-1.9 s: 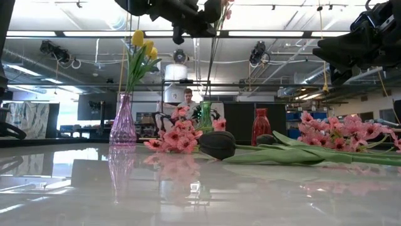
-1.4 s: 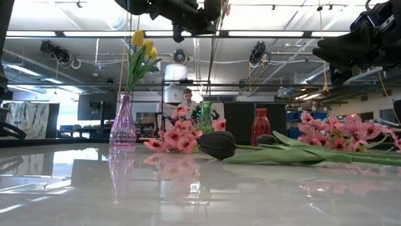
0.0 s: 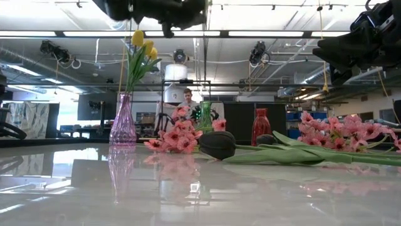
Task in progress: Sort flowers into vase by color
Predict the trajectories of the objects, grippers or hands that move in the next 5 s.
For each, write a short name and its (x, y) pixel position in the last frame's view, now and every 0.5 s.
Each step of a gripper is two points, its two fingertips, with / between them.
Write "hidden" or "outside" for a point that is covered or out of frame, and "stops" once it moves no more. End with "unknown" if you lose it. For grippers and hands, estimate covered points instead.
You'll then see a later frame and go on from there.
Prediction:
pink blossom sprig: (206, 20) (205, 22) (204, 23) (204, 23) (205, 26) (207, 34) (208, 44) (211, 52) (216, 53) (220, 53) (224, 53)
robot's left gripper: (204, 20)/(205, 19) (201, 28)/(201, 28) (202, 28)/(202, 28) (201, 26)/(202, 25) (205, 33)/(206, 33) (207, 46)/(207, 46) (206, 59)/(208, 58) (203, 69)/(208, 66) (198, 68)/(204, 65) (188, 78)/(193, 76) (174, 94)/(173, 93)

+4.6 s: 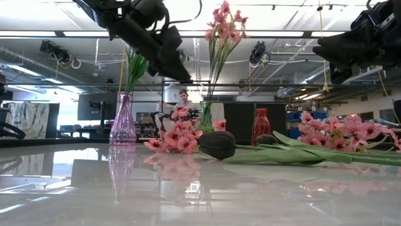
pink blossom sprig: (180, 136) (180, 136) (180, 136) (180, 136) (180, 136) (180, 136) (180, 137) (177, 139) (195, 123) (200, 78) (192, 38)
robot's left gripper: (186, 81)/(190, 78) (174, 94)/(172, 93) (161, 99)/(148, 103) (164, 97)/(147, 104) (183, 106)/(167, 114) (179, 121)/(163, 129) (179, 138)/(162, 145) (177, 146)/(168, 150) (191, 124)/(190, 124) (207, 74)/(206, 75) (205, 23)/(205, 23)

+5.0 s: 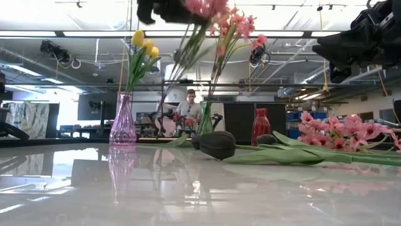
pink blossom sprig: (192, 38) (192, 9) (194, 6) (191, 7) (189, 12) (188, 16) (189, 19) (193, 25) (197, 31) (199, 41) (199, 48)
robot's left gripper: (205, 23)/(205, 23) outside outside outside outside outside outside outside outside (199, 11)/(200, 11) (197, 25)/(198, 25)

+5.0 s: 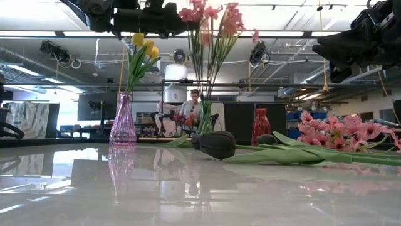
robot's left gripper: (197, 25)/(198, 25) (199, 39)/(199, 38) (199, 40)/(201, 39) (198, 46)/(201, 44) (190, 48)/(195, 47) (182, 44)/(186, 44) (185, 32)/(187, 31) (181, 39)/(178, 38) (182, 24)/(174, 17) outside outside

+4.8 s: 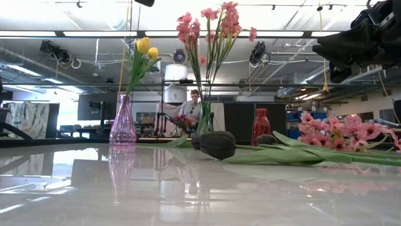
black tulip: (282, 153) (282, 153) (282, 153) (282, 153) (282, 153) (282, 153) (282, 153) (282, 153) (281, 153) (279, 150) (260, 152)
robot's left gripper: outside (194, 20)/outside (246, 49)/(241, 36) (245, 97)/(235, 95) (248, 98)/(237, 97) (243, 121)/(229, 122) (250, 134)/(238, 137) (261, 141)/(253, 144) (255, 147)/(247, 151) (242, 155)/(239, 156) (219, 163)/(218, 163)

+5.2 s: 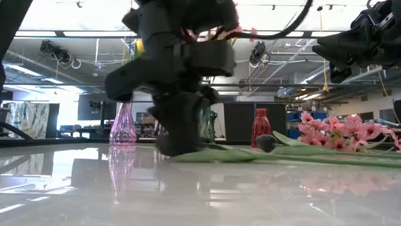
black tulip: (248, 155) (236, 79) (212, 43) (196, 41) (190, 39) (233, 27) (275, 16) (310, 4) (307, 7) stops
robot's left gripper: (194, 156)/(192, 156) (189, 80)/(188, 80) (171, 43)/(170, 42) (151, 39)/(150, 38) (144, 33)/(144, 31) (134, 22)/(133, 20) outside outside outside outside outside
robot's right gripper: (317, 42)/(312, 49) (317, 42)/(312, 49) (317, 42)/(312, 49) (320, 21)/(315, 32) (325, 3)/(319, 14) outside outside outside outside outside outside

